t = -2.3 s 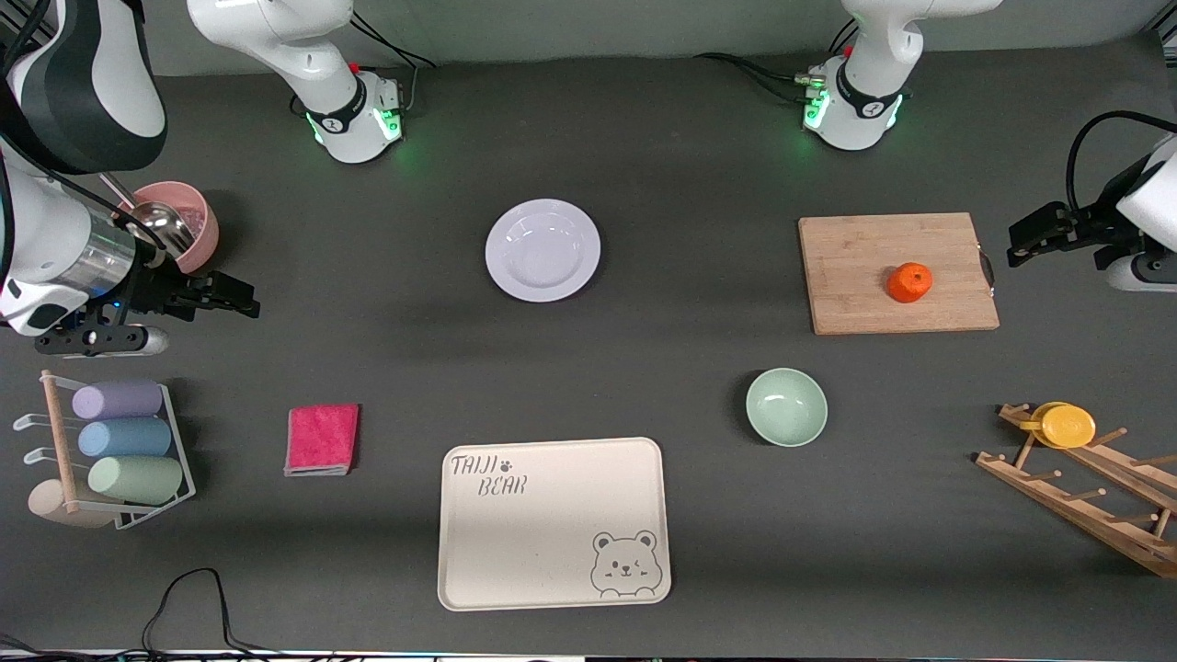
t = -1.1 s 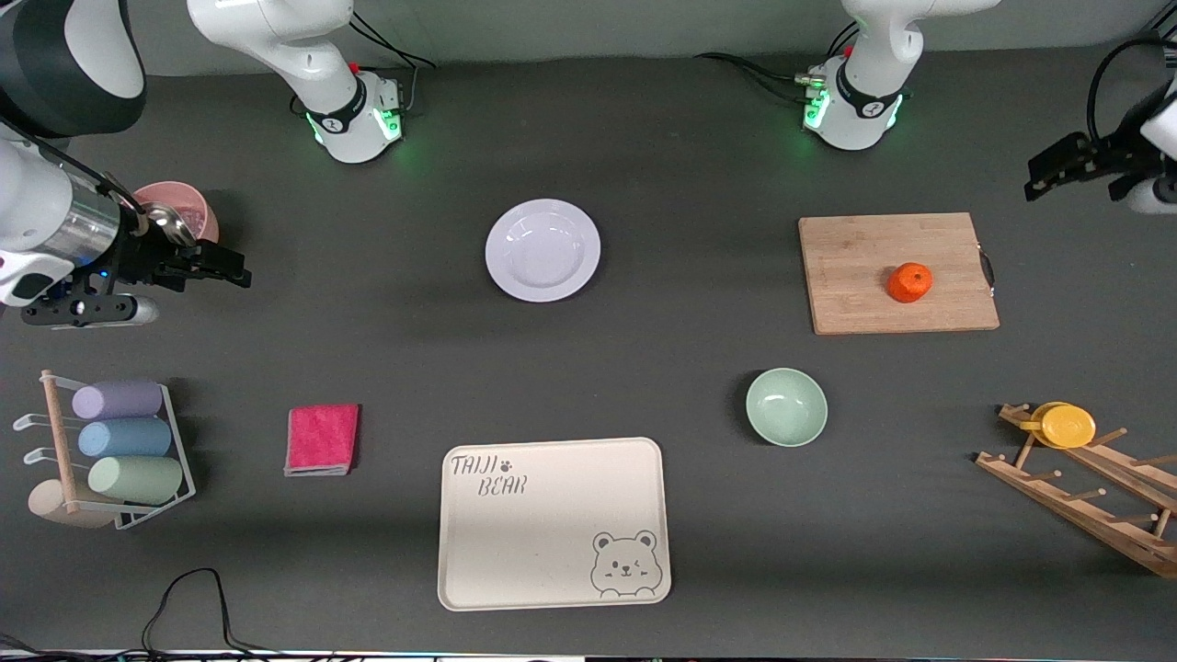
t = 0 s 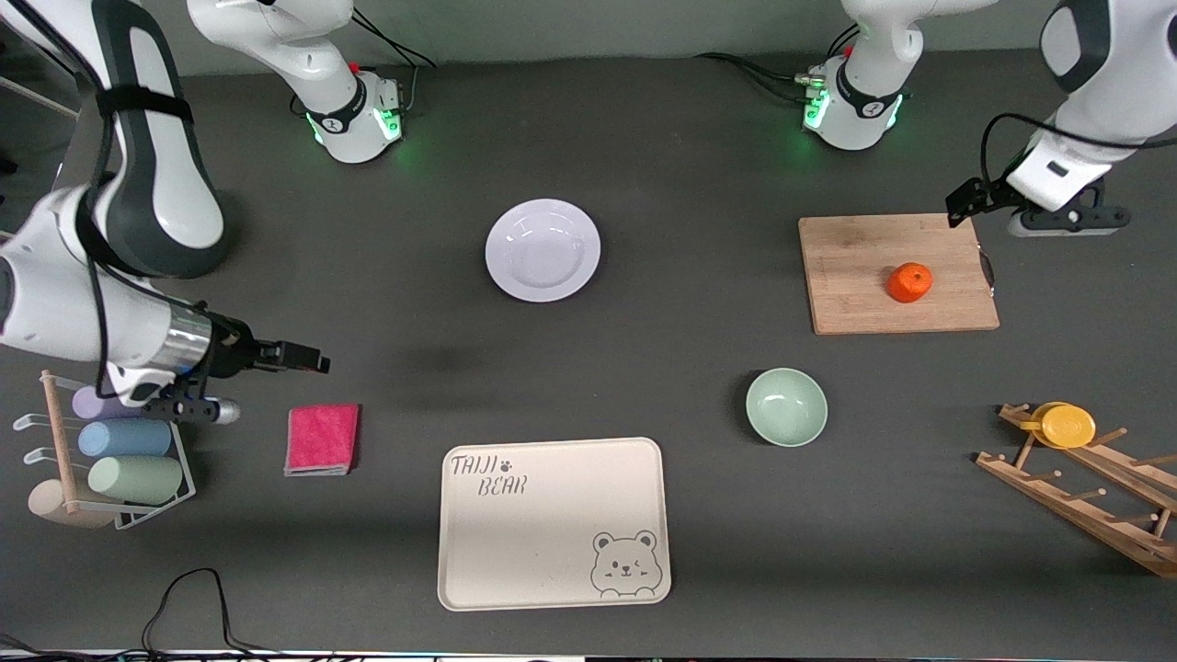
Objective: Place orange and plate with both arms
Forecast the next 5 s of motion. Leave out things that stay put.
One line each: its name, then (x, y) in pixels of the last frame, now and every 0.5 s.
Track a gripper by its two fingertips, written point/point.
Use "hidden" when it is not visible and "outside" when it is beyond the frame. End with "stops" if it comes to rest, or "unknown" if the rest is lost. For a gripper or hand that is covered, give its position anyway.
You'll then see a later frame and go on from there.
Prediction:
orange: (909, 281) (909, 281) (907, 283) (906, 285) (900, 280) (885, 269) (869, 258) (710, 240) (592, 236) (552, 241) (547, 249)
robot's left gripper: (953, 223)/(1012, 221) (913, 262)/(965, 261) (889, 281)/(936, 280) (885, 281)/(930, 281) (892, 283)/(927, 284) (958, 263)/(1002, 262) (884, 256)/(928, 254) (675, 236)/(718, 231) (552, 235)/(590, 228) (531, 240)/(565, 235) (529, 249)/(562, 245)
robot's right gripper: (280, 367)/(327, 368) (352, 381)/(383, 394) (336, 354)/(363, 363) (335, 339)/(360, 348) (357, 338)/(385, 346) (364, 336)/(392, 343) (360, 340)/(389, 347) (358, 345)/(387, 351) (359, 345)/(388, 350) (367, 344)/(395, 350) (392, 338)/(411, 349)

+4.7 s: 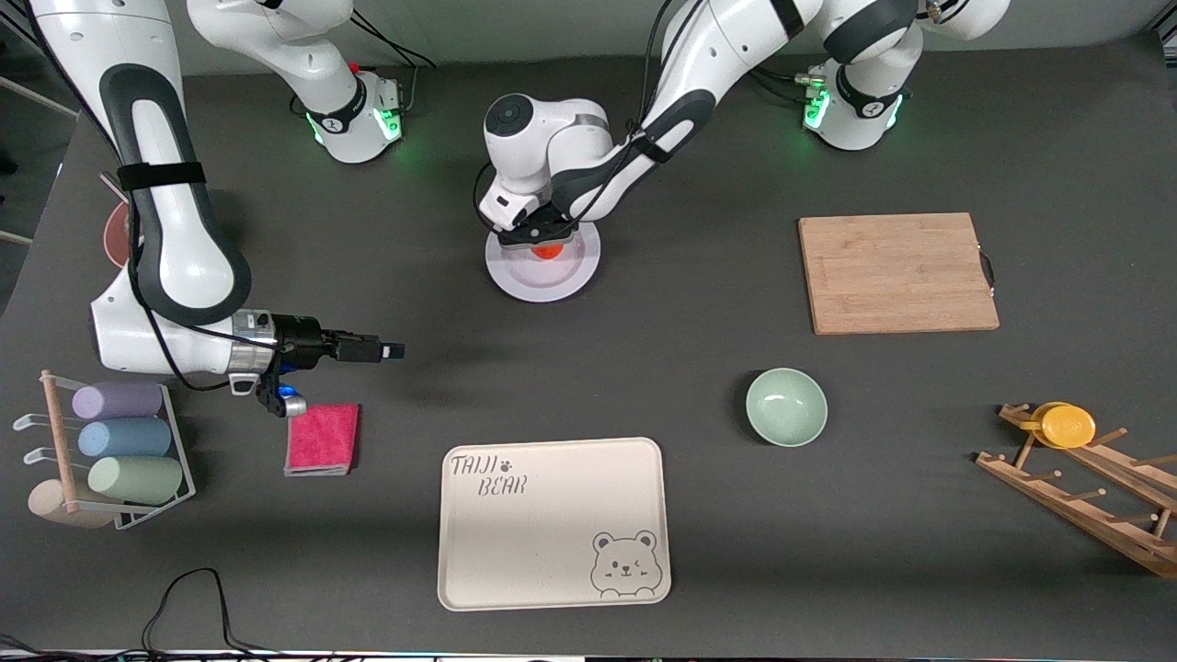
orange: (546, 243) (548, 255) (546, 254) (546, 254) (546, 254) (546, 254) (546, 254) (548, 253) (553, 252) (557, 254) (557, 278)
pale lavender plate: (542, 250) (542, 250) (542, 250) (542, 250) (542, 250) (542, 250) (542, 250) (545, 250) (551, 248) (555, 250) (554, 274)
robot's left gripper: (529, 240)/(562, 236) (527, 252)/(564, 247) (516, 248)/(562, 241) (564, 229)/(622, 220) (740, 282)/(807, 269) (912, 312)/(982, 301) (1016, 314)/(1088, 309) (999, 310)/(1074, 308) (1014, 296)/(1092, 294) stops
robot's right gripper: (377, 342)/(402, 351) (406, 336)/(420, 347) (421, 327)/(424, 335) (432, 301)/(433, 303) (465, 282)/(468, 277) (476, 268)/(481, 258) (485, 266)/(491, 250) (499, 263)/(507, 245) (508, 263)/(511, 256) (512, 261)/(512, 260) (512, 281)/(513, 281)

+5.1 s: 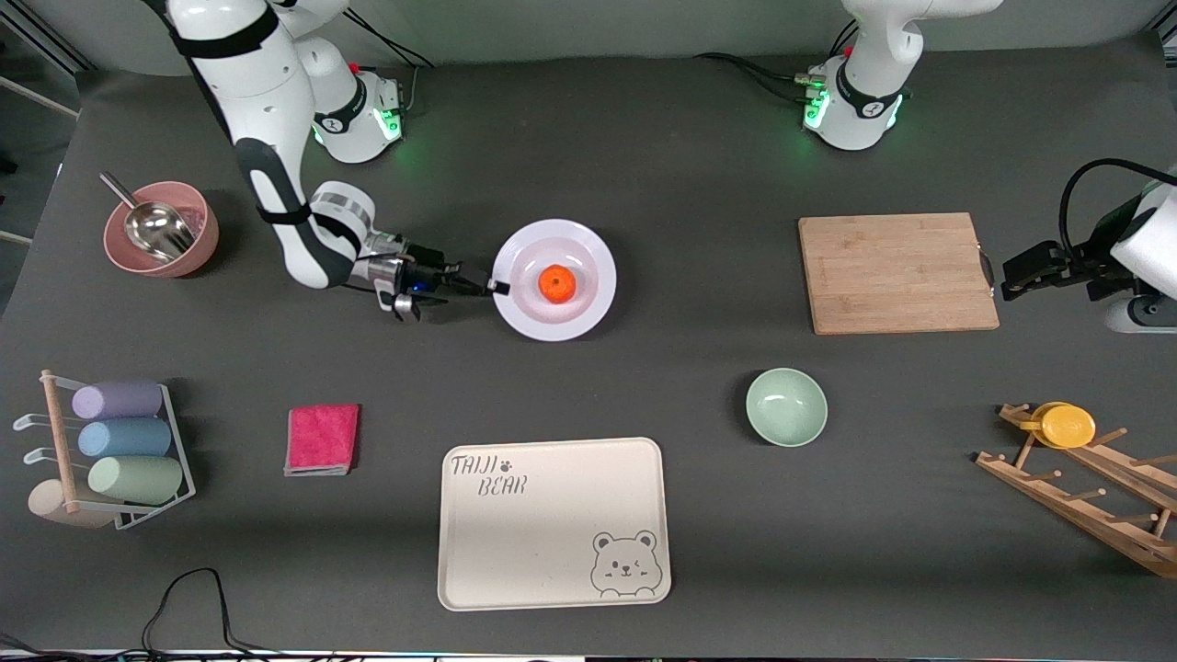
orange: (557, 283) (531, 351) (528, 426) (526, 502) (529, 555) (546, 556) (561, 561) (564, 557) stops
pale lavender plate: (554, 279) (530, 340) (529, 412) (528, 485) (533, 536) (550, 537) stops
robot's right gripper: (509, 290)/(509, 289) (479, 353)/(479, 352) (454, 420)/(454, 420) (445, 508)/(445, 508) (484, 540)/(484, 541) (497, 538)/(497, 538) (496, 540)/(497, 541) (487, 539)/(490, 542) (449, 543)/(463, 544) (404, 514)/(430, 512) (325, 459)/(363, 452)

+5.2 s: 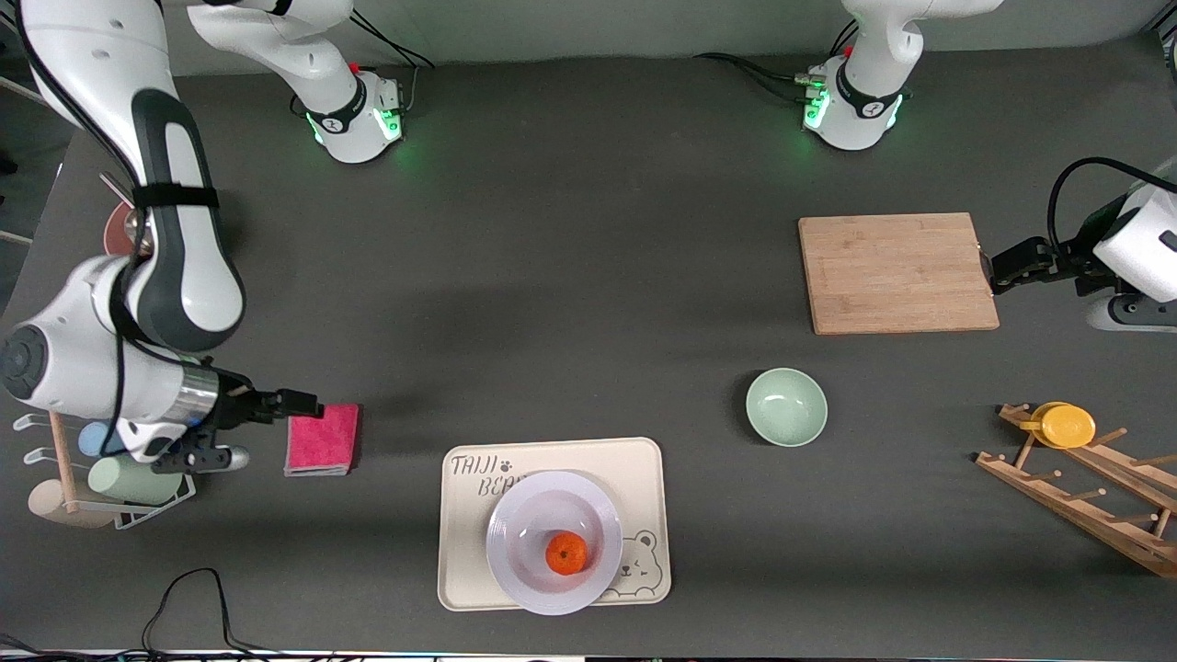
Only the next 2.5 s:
robot's right gripper: (275, 418)/(321, 414) (205, 368)/(256, 366) (150, 344)/(205, 342) (194, 324)/(256, 317) (172, 282)/(232, 274) (189, 281)/(250, 271)

